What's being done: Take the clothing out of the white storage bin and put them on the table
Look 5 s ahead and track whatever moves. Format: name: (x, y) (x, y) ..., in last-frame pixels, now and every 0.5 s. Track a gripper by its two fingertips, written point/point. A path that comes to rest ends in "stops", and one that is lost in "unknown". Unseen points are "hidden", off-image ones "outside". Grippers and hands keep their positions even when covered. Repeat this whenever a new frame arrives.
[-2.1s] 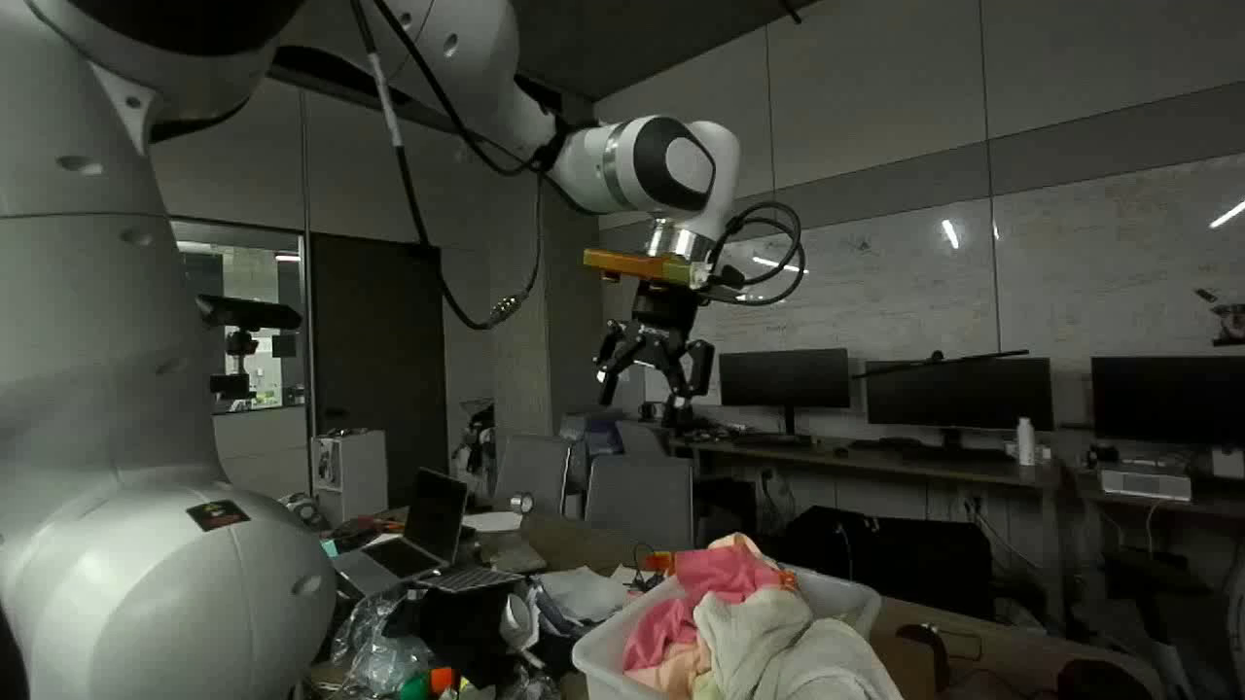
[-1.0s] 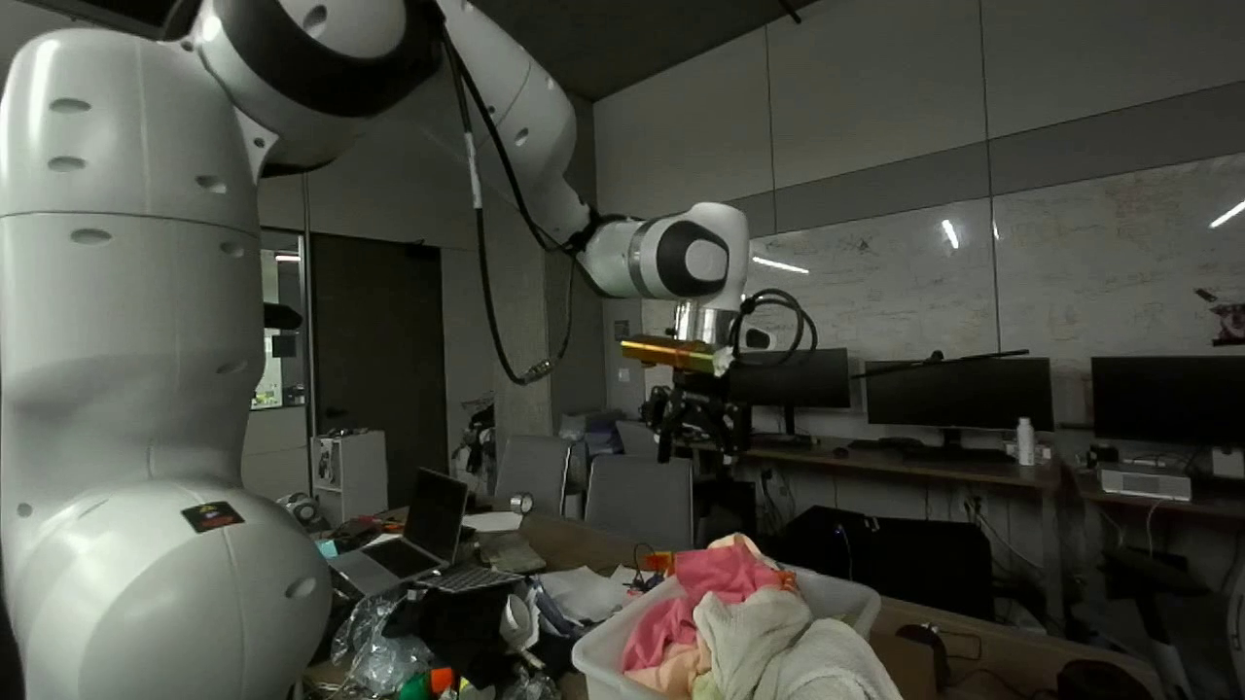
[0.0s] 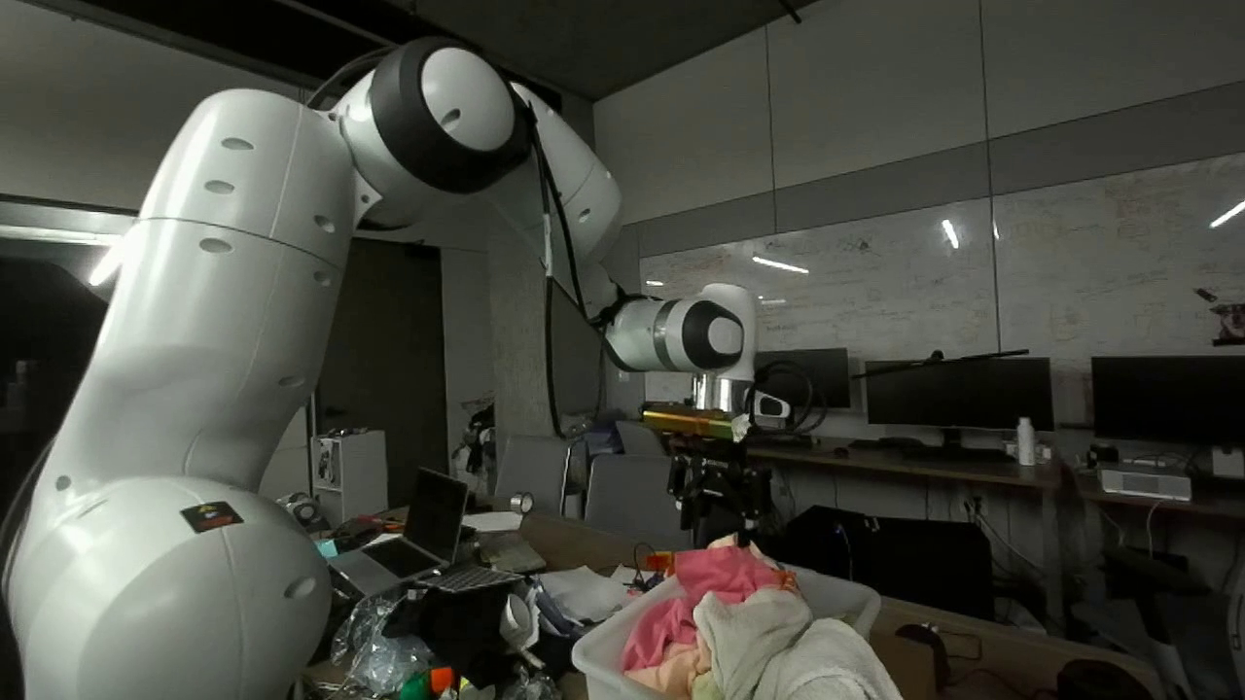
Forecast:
pink garment: (694, 599) (694, 599) (694, 599) (694, 599) (694, 599) (693, 604) (693, 602) (699, 578) (714, 529) (718, 487) (747, 443)
gripper: (743, 545)/(689, 530) (754, 558)/(700, 546) (759, 573)/(707, 561) (748, 593)/(699, 576) (743, 595)/(697, 577) (730, 599)/(703, 588) (716, 588)/(715, 588) (726, 550)/(724, 549) (740, 476)/(738, 475) (740, 398)/(738, 397) (725, 323)/(723, 322)

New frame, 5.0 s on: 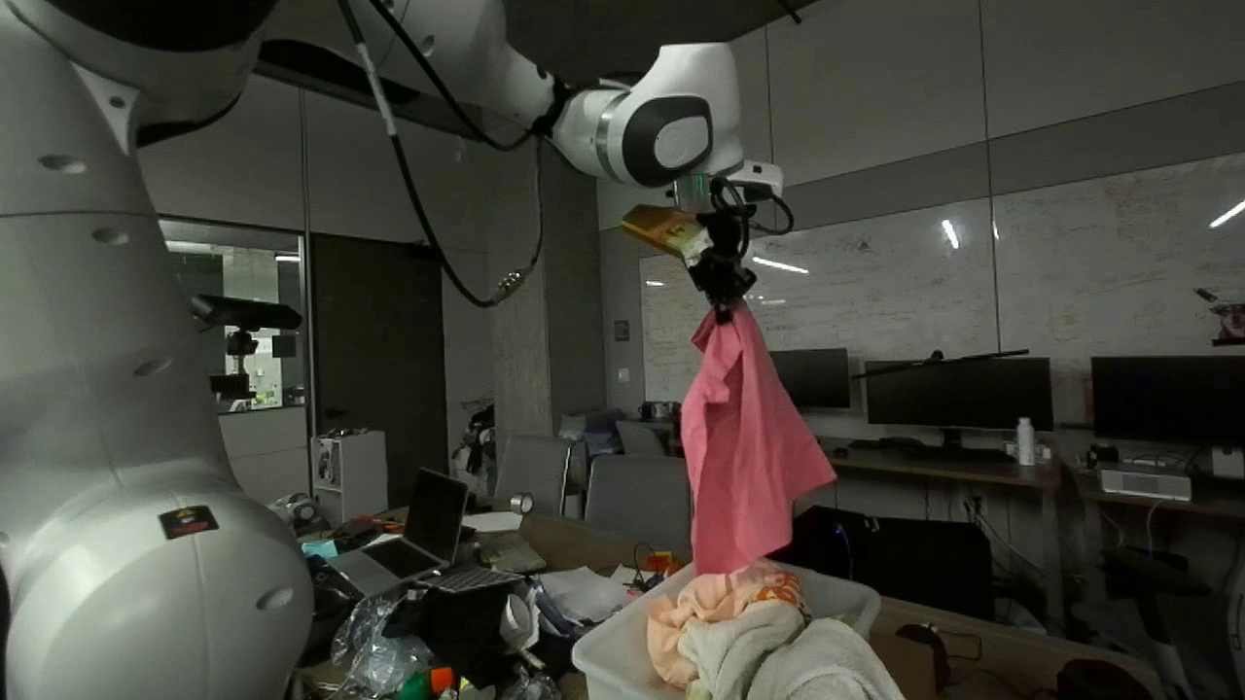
pink garment: (747, 443) (667, 456) (595, 467) (531, 476) hidden hidden hidden hidden hidden hidden hidden
gripper: (725, 323)/(723, 322) (655, 334)/(653, 333) (574, 362)/(572, 361) (538, 373)/(535, 372) (587, 413)/(554, 403) (653, 446)/(602, 430) (681, 505)/(628, 485) (706, 537)/(660, 517) (732, 550)/(689, 532) (758, 556)/(704, 554) (765, 567)/(705, 570)

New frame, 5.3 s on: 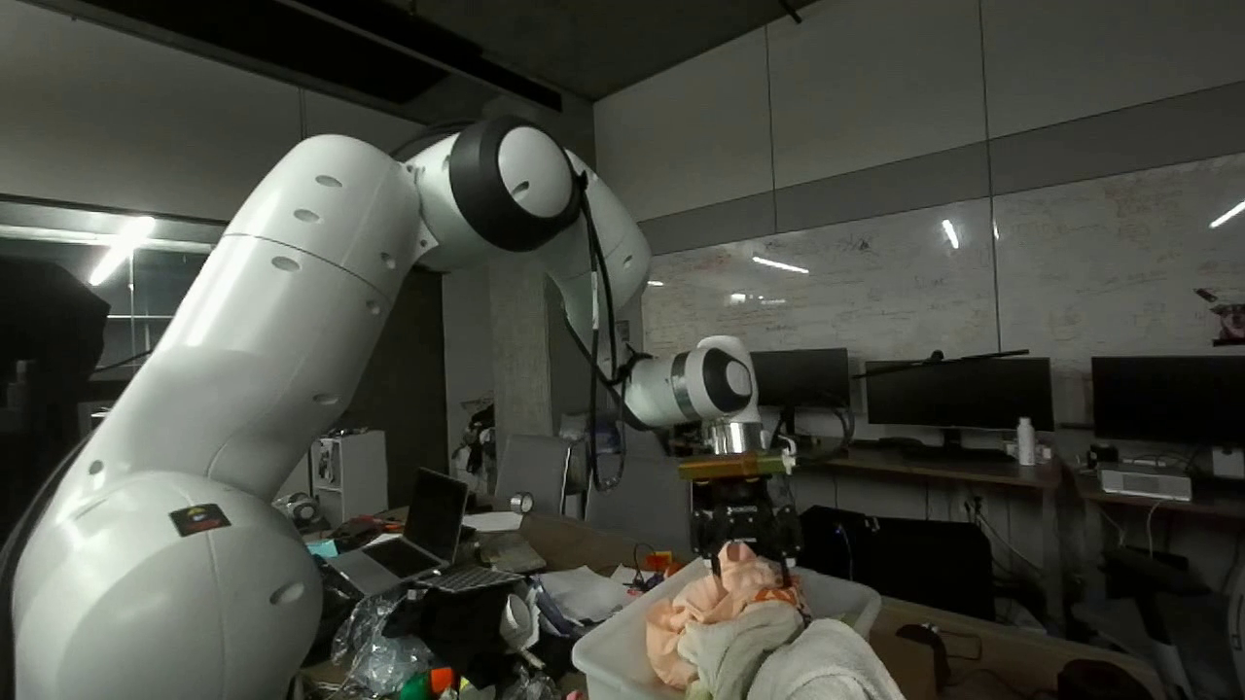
peach printed T-shirt: (718, 612) (716, 617) (713, 623) (712, 627) (720, 604) (722, 553) (711, 497) (662, 477) (598, 476) (516, 477) (483, 594)
gripper: (785, 585)/(722, 586) (792, 608)/(727, 599) (770, 615)/(714, 602) (747, 619)/(728, 614) (742, 573)/(738, 572) (738, 461)/(734, 460) (713, 374)/(710, 372) (652, 348)/(650, 346) (573, 359)/(571, 357) (525, 359)/(523, 357) (505, 368)/(499, 359)

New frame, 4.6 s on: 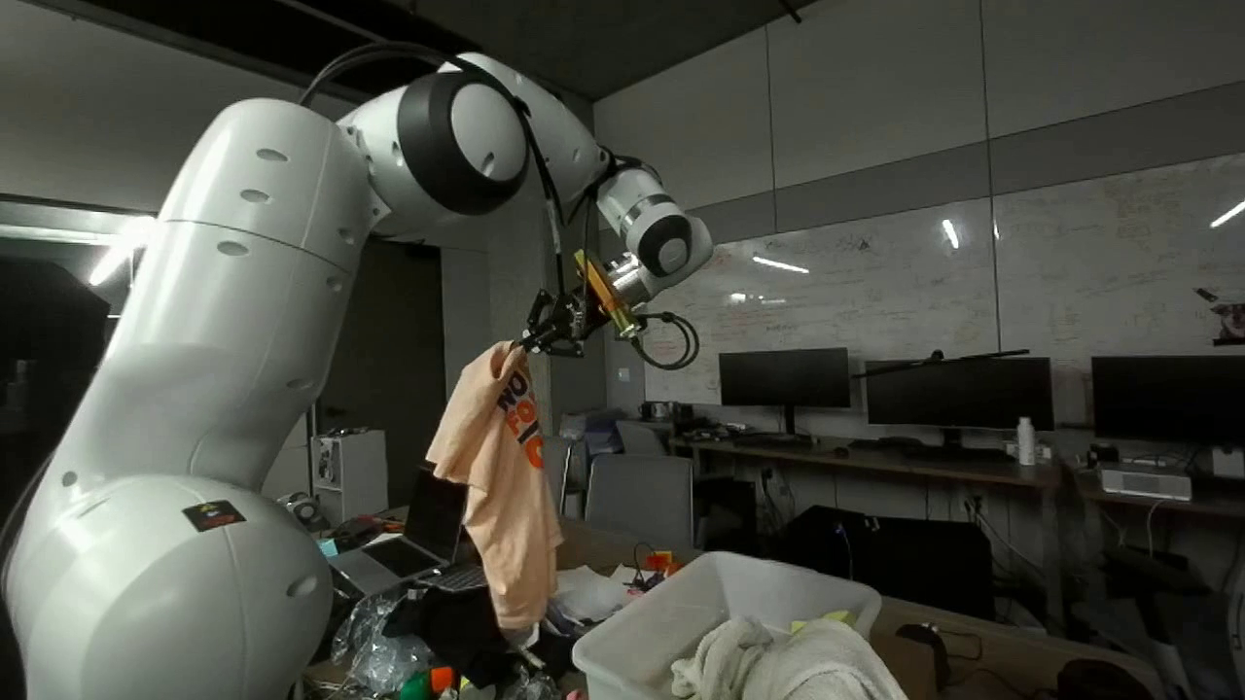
peach printed T-shirt: (498, 478) (480, 622) hidden hidden hidden hidden hidden hidden hidden hidden hidden
gripper: (517, 358)/(515, 355) (509, 377)/(498, 362) (569, 413)/(531, 384) (691, 469)/(644, 440) (755, 556)/(710, 524) (774, 603)/(732, 578) (765, 595)/(717, 578) (755, 600)/(700, 581) (755, 634)/(697, 612) (747, 655)/(687, 631) (758, 656)/(694, 637)

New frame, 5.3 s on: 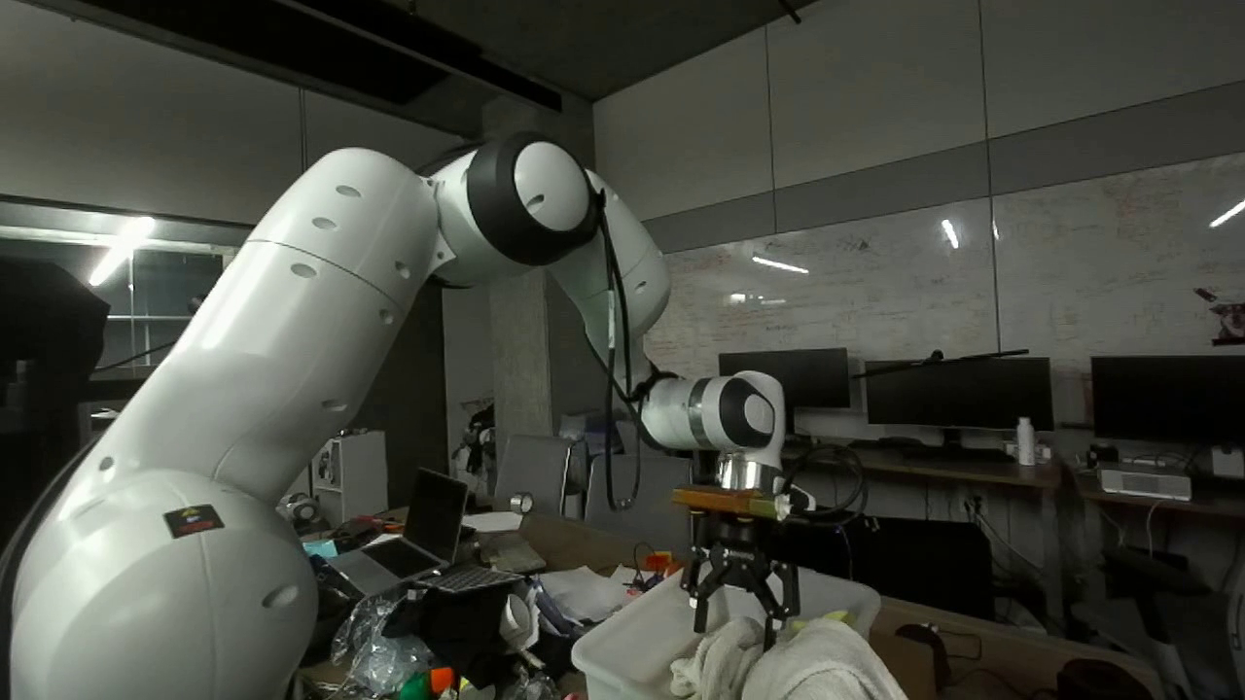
white towel: (788, 669) (789, 670) (791, 672) (792, 673) (792, 666) (790, 639) (782, 599) (738, 562) (653, 534) (576, 524) (531, 532)
gripper: (768, 651)/(703, 633) (776, 643)/(711, 627) (781, 657)/(716, 640) (778, 669)/(738, 657) (759, 642)/(755, 640) (764, 541)/(762, 540) (738, 442)/(736, 441) (695, 360)/(693, 359) (620, 349)/(618, 348) (532, 362)/(530, 360) (493, 368)/(491, 367)

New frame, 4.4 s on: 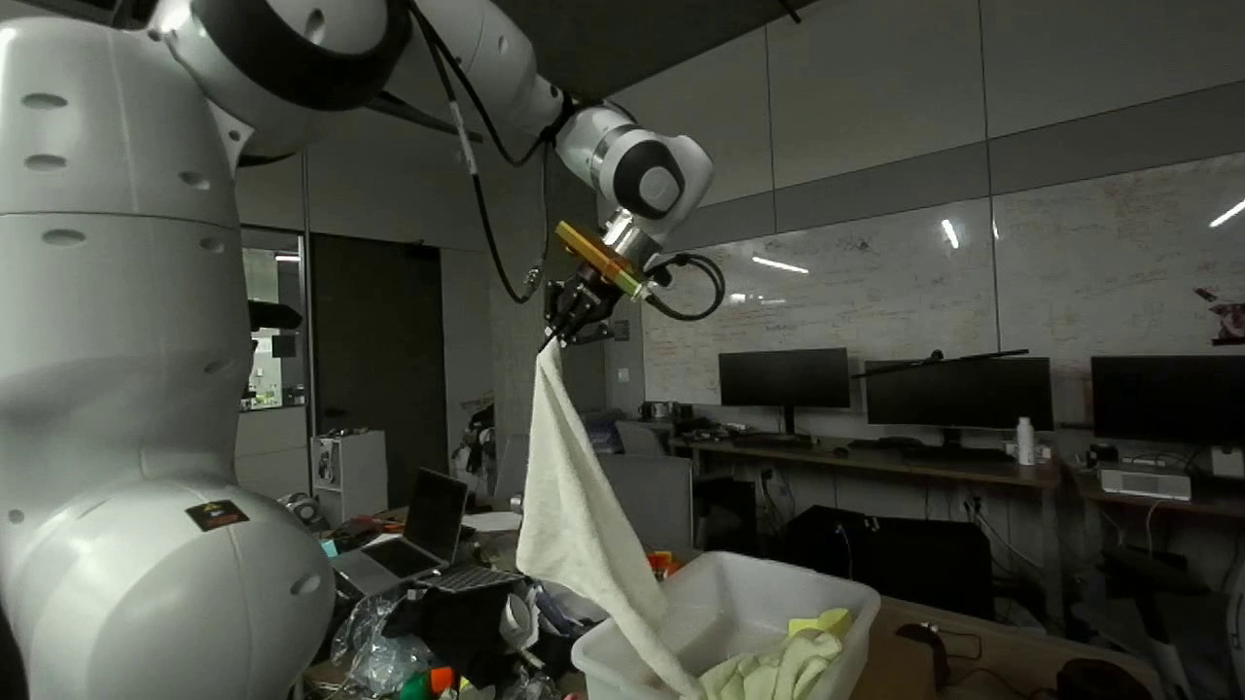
white towel: (586, 521) (536, 534) (517, 516) (502, 498) hidden hidden hidden hidden hidden hidden hidden
gripper: (548, 358)/(546, 356) (495, 369)/(493, 368) (492, 354)/(490, 352) (509, 343)/(505, 341) (549, 383)/(519, 373) (645, 404)/(594, 397) (722, 468)/(670, 456) (736, 558)/(684, 537) (732, 630)/(679, 608) (772, 616)/(719, 594) (798, 600)/(743, 578)

